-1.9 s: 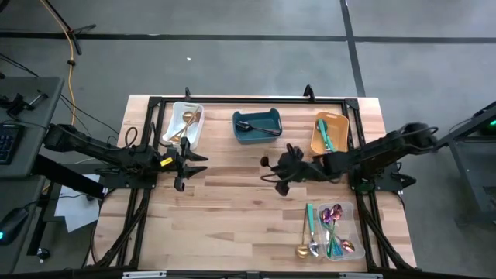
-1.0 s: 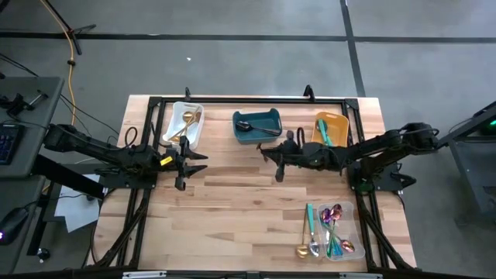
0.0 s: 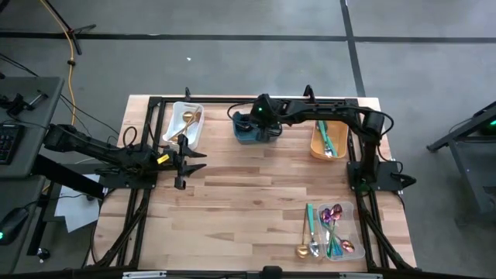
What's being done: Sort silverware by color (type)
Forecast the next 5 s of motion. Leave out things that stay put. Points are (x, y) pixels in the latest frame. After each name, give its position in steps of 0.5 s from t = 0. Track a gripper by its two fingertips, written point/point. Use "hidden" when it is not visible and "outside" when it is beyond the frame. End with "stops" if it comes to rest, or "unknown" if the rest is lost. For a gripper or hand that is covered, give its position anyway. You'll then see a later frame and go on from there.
gold spoon: (303, 234) (303, 234) (303, 234) (303, 234) (303, 234) (303, 234) (303, 234) (301, 233) (295, 232) (290, 230) (288, 229)
silver spoon with teal handle: (312, 230) (312, 230) (312, 230) (312, 230) (312, 230) (312, 230) (312, 230) (310, 230) (303, 227) stops
robot's right gripper: (257, 123)/(257, 123) (260, 127)/(260, 126) (261, 130)/(263, 121) (289, 206)/(290, 196) (310, 239)/(310, 239) (316, 232)/(316, 232) (313, 231)/(313, 231) (310, 233)/(310, 233) (299, 227)/(299, 227) (285, 216)/(285, 216) (270, 236)/(270, 236)

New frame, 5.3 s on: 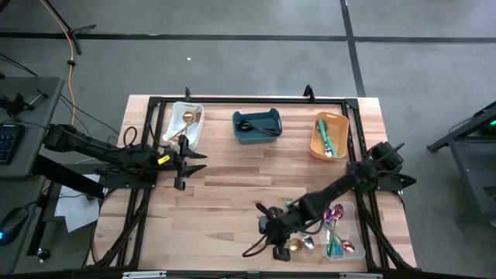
gold spoon: (288, 229) hidden hidden hidden hidden (258, 195) (254, 185) (248, 168) (242, 160) (238, 163) (237, 161)
robot's left gripper: (207, 158)/(207, 165) (207, 157)/(207, 164) (207, 157)/(207, 165) (207, 157)/(207, 165) (207, 157)/(207, 164) (203, 154)/(203, 162) (203, 150)/(204, 157) (210, 148)/(211, 160) (226, 152)/(227, 166) (239, 154)/(241, 167) (237, 158)/(237, 159)
robot's right gripper: (267, 244)/(267, 244) (264, 250)/(263, 239) (277, 248)/(280, 237) (283, 240)/(286, 232) (278, 228)/(278, 227) (263, 202)/(263, 202) (250, 171)/(250, 171) (245, 157)/(245, 157) (245, 159)/(245, 159) (238, 165)/(238, 165) (238, 164)/(238, 164)

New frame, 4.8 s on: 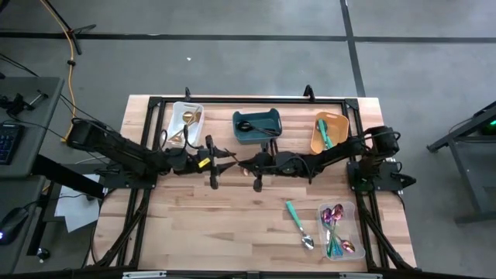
gold spoon: (237, 161) (237, 161) (219, 150) (201, 139) (183, 128) stops
robot's left gripper: (237, 154)/(238, 162) (237, 158)/(237, 159) (219, 141)/(219, 142) (192, 108)/(192, 109) (187, 110)/(187, 110) (186, 114)/(187, 114) (184, 113)/(187, 116) (200, 106)/(204, 111) (212, 151)/(212, 157) stops
robot's right gripper: (239, 164)/(239, 164) (238, 166)/(239, 164) (241, 166)/(243, 158) (245, 166)/(246, 158) (245, 166)/(247, 158) (245, 166)/(247, 158) (245, 166)/(247, 158) (245, 166)/(247, 158) (242, 171)/(243, 163) (253, 189)/(255, 181) (286, 216)/(292, 211)

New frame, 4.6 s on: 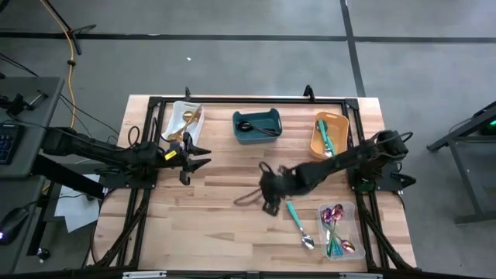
robot's right gripper: (263, 195)/(266, 188) (288, 216)/(294, 211) (292, 220)/(298, 215) stops

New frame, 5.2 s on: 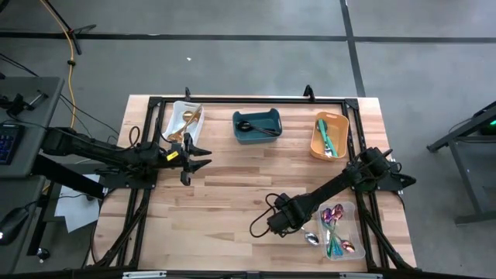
silver spoon with teal handle: (298, 226) (298, 226) (298, 226) (293, 223) (278, 213) (260, 189) (260, 171) (250, 164) (250, 164) (290, 139) (309, 130)
robot's left gripper: (212, 153)/(212, 160) (212, 153)/(212, 160) (212, 153)/(212, 160) (209, 149)/(209, 156) (192, 156)/(190, 164) (193, 149)/(193, 156) (199, 148)/(199, 155) (210, 149)/(210, 156) (211, 150)/(211, 157) (211, 158)/(210, 165) (211, 160)/(210, 167)
robot's right gripper: (294, 219)/(295, 217) (294, 219)/(295, 217) (293, 219)/(295, 217) (292, 217)/(293, 215) (265, 210)/(266, 208) (257, 184)/(258, 182) (256, 168)/(256, 166) (247, 162)/(247, 160) (247, 164)/(247, 161) (282, 132)/(284, 131) (305, 124)/(307, 123)

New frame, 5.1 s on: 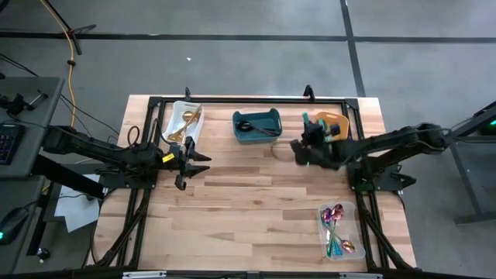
silver spoon with teal handle: (312, 129) (317, 132) (323, 135) stops
robot's left gripper: (211, 160)/(210, 167) (211, 160)/(210, 167) (212, 160)/(210, 167) (211, 160)/(210, 167) (212, 160)/(210, 167) (212, 154)/(211, 161) (212, 154)/(211, 161) (211, 151)/(212, 158) (200, 145)/(200, 152) (186, 147)/(186, 154) (187, 151)/(187, 159)
robot's right gripper: (306, 122)/(308, 121) (324, 123)/(326, 122) (326, 129)/(330, 128) (318, 134)/(322, 131) (273, 151)/(274, 146) (265, 159)/(266, 153) stops

